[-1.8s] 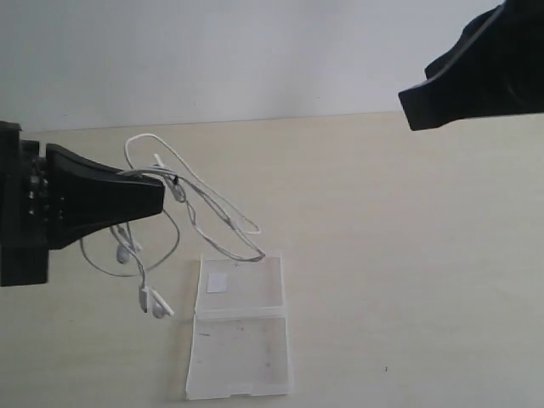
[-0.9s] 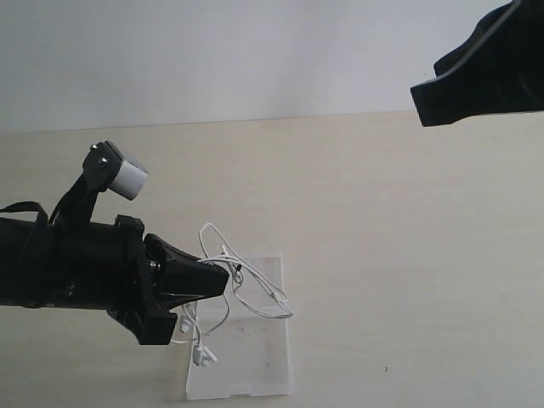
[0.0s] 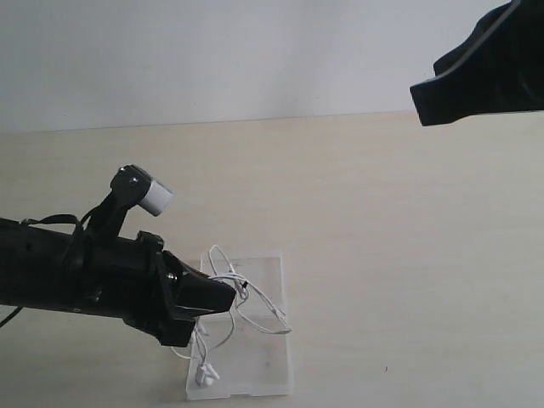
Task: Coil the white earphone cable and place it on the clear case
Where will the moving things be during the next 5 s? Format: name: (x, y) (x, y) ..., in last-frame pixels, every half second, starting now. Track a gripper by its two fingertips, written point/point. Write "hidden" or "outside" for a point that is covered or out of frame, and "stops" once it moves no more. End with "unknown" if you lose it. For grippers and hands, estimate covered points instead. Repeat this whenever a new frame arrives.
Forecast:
white earphone cable: (231, 314) (232, 317) (240, 305) (237, 309) (235, 314) (232, 320) (238, 319) (242, 318) (238, 321) (232, 321) (225, 322)
left gripper: (233, 301)/(230, 294) (235, 303)/(231, 296) (243, 291)/(240, 284) (242, 295)/(239, 288) (242, 299)/(239, 292) (240, 313)/(238, 306) (260, 314)/(257, 306) (270, 311)/(268, 303) (262, 315)/(260, 307) (249, 318)/(245, 310) (235, 320)/(231, 313)
right gripper: (417, 109)/(416, 100) (417, 109)/(416, 100) (415, 111)/(414, 103) (415, 112)/(414, 103) (415, 112)/(414, 104) (414, 112)/(413, 103) (412, 111)/(411, 103) (411, 112)/(410, 104) (410, 113)/(409, 104) (405, 112)/(405, 103) (401, 111)/(400, 102)

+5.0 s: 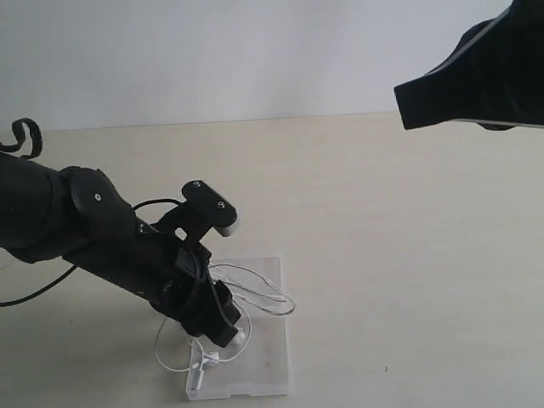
left gripper: (235, 320)/(231, 313) (242, 325)/(238, 317) (226, 325)/(221, 316) (204, 303)/(200, 295) (182, 251)/(179, 246) (155, 207)/(152, 201) outside outside outside outside outside
right gripper: (401, 111)/(400, 102) (401, 111)/(400, 102) (399, 108)/(398, 99) (399, 105)/(398, 96) (405, 111)/(405, 102) (414, 124)/(413, 116) stops

